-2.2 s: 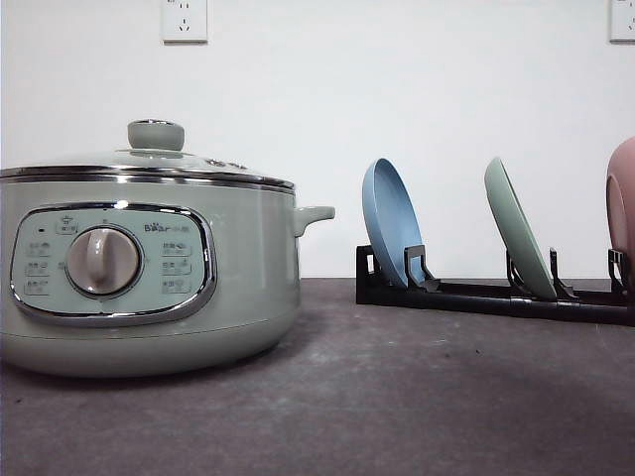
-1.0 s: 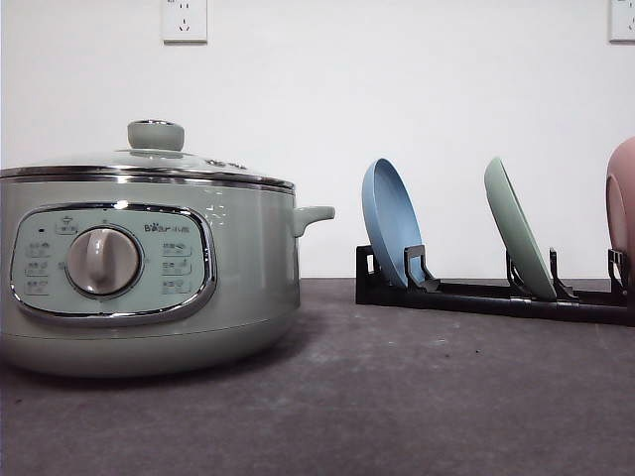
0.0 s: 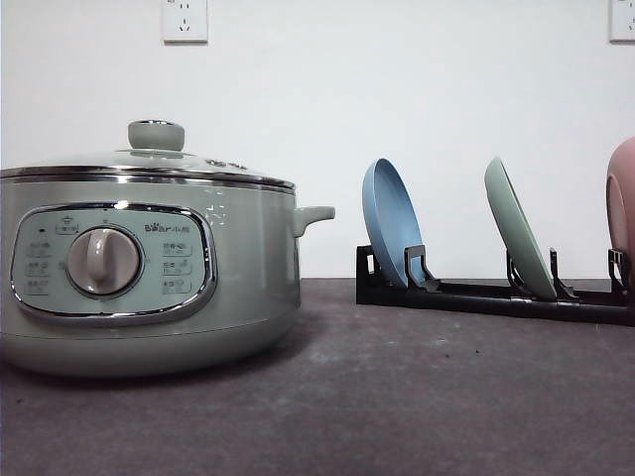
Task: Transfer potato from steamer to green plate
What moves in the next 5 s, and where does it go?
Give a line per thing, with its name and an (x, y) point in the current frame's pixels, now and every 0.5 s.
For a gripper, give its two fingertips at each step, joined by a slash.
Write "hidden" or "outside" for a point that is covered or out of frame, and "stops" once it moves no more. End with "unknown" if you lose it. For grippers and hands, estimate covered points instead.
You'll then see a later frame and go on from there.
green plate: (520, 228) (520, 228) (520, 228) (520, 228) (520, 228) (520, 220) (519, 161) (518, 120) (519, 137) (521, 154) (508, 273)
robot's right gripper: outside outside (490, 8)/(538, 35) (468, 122)/(509, 138) (471, 158)/(501, 168) (485, 179)/(486, 180) (485, 147)/(485, 148) (481, 15)/(481, 15) outside (482, 98)/(482, 98) (480, 281)/(480, 281)

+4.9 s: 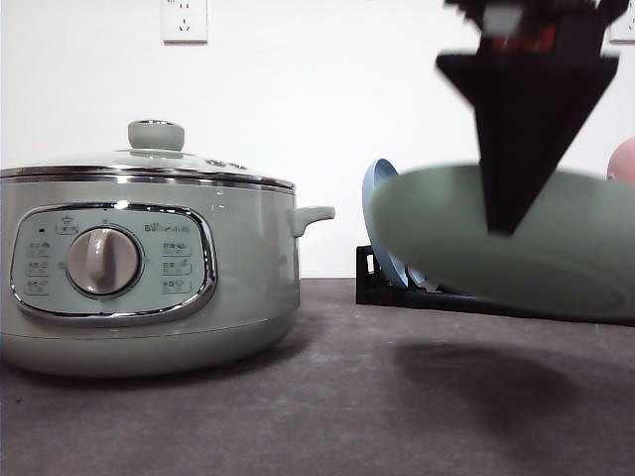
green plate: (514, 241) (502, 327) (500, 383) (499, 395) stops
robot's left gripper: outside outside outside outside outside outside outside (147, 96)/(193, 77) (175, 163)/(220, 150) (178, 168)/(223, 156) (180, 175)/(224, 163)
robot's right gripper: (485, 247)/(485, 246) (470, 386)/(470, 385) (445, 441)/(465, 397) (374, 186)/(406, 181) outside outside outside stops

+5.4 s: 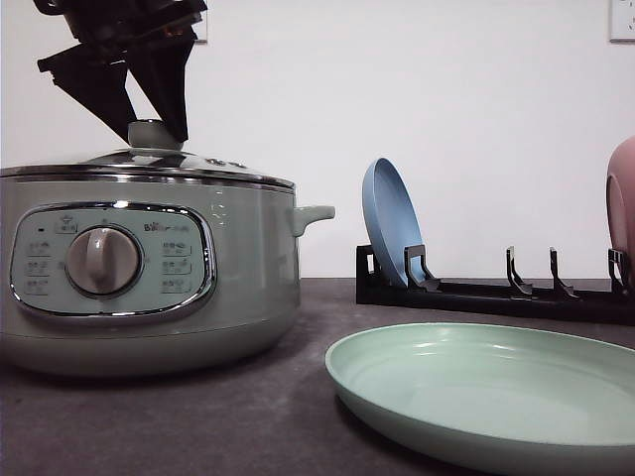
glass steamer lid: (147, 161) (145, 157) (117, 118) (66, 64) (33, 59) (16, 59) stops
robot's left gripper: (191, 173)/(210, 168) (199, 170)/(199, 170) (169, 111)/(169, 111) (40, 18)/(41, 18) outside outside stops
robot's right gripper: outside outside outside outside outside (219, 1)/(262, 42) (146, 129)/(194, 152) (131, 220)/(184, 228) (129, 241)/(182, 246) (132, 262)/(165, 265) (143, 247)/(162, 249)

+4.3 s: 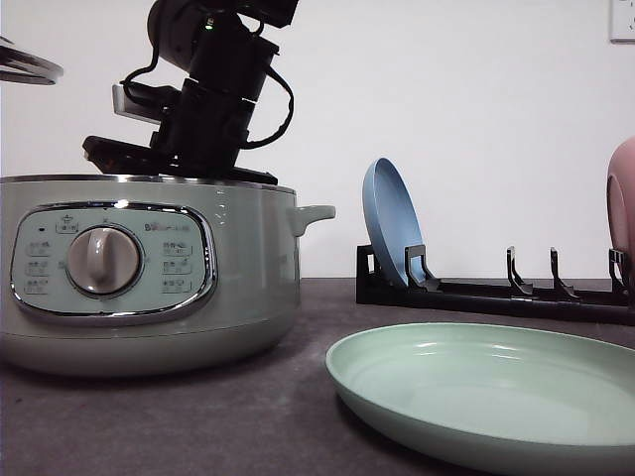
glass steamer lid: (13, 63) (15, 62) (17, 61) (28, 53) (42, 44) (49, 41) (55, 39) (60, 38) (83, 48) (120, 103) (139, 145)
brown potato: hidden hidden (220, 61) (326, 37) (458, 6) (492, 98) (501, 220) (510, 342) (512, 365) stops
robot's left gripper: outside outside outside outside outside (11, 12)/(11, 12) (13, 12)/(14, 12) (27, 9)/(27, 9) (89, 15)/(90, 14) (168, 104)/(168, 104) (192, 156)/(192, 156)
robot's right gripper: (122, 260)/(174, 264) (140, 263)/(159, 264) (172, 100)/(190, 106) outside outside (489, 138)/(511, 147) (487, 318)/(521, 329) (448, 346)/(534, 369) (410, 193)/(491, 227) (435, 50)/(511, 91) (454, 49)/(532, 85)

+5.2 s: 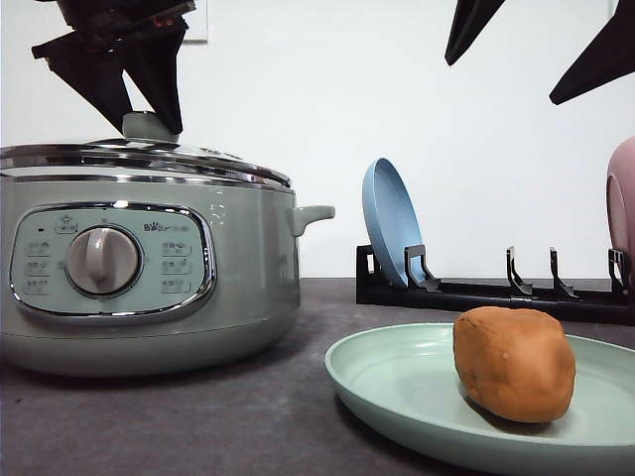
robot's left gripper: (194, 160)/(194, 160) (198, 165)/(198, 165) (200, 165)/(200, 165) (200, 168)/(203, 167) (178, 169)/(218, 160) (163, 35)/(199, 4) outside outside outside outside outside
robot's right gripper: (458, 51)/(536, 85) (458, 51)/(536, 85) (459, 52)/(537, 85) (459, 53)/(537, 85) (461, 56)/(539, 87) (448, 60)/(524, 108) (472, 78)/(473, 79) (471, 76)/(471, 77) (471, 76)/(471, 77) (463, 69)/(464, 70) (462, 68)/(463, 68)

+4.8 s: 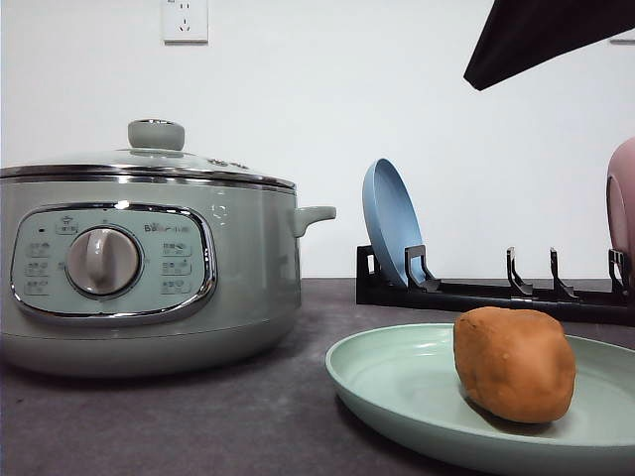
robot's right gripper: (462, 68)/(463, 68) (462, 68)/(463, 68) (462, 68)/(463, 68) (462, 68)/(463, 68) (462, 68)/(463, 68) (467, 64)/(468, 64) outside outside outside outside outside

